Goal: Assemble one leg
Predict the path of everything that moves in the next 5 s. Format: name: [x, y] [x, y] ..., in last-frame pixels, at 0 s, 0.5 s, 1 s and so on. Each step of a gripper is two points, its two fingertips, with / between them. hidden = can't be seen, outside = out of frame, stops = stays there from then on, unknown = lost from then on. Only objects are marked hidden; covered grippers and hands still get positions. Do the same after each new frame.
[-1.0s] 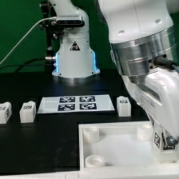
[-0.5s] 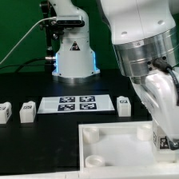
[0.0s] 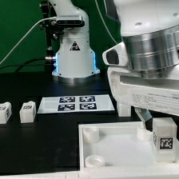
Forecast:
gripper: [155, 130]/outside [149, 135]/outside [147, 139]/outside [156, 137]/[176, 138] [155, 135]/[168, 141] [161, 133]/[165, 142] [167, 132]/[166, 142] [165, 124]/[171, 144] [155, 125]/outside [147, 137]/outside [156, 137]/[176, 140]

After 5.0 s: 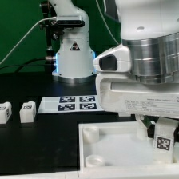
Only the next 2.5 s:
gripper: [156, 137]/[176, 140] [156, 135]/[170, 142] [159, 133]/[163, 143] [160, 129]/[163, 148] [163, 120]/[167, 140] [165, 113]/[171, 132]

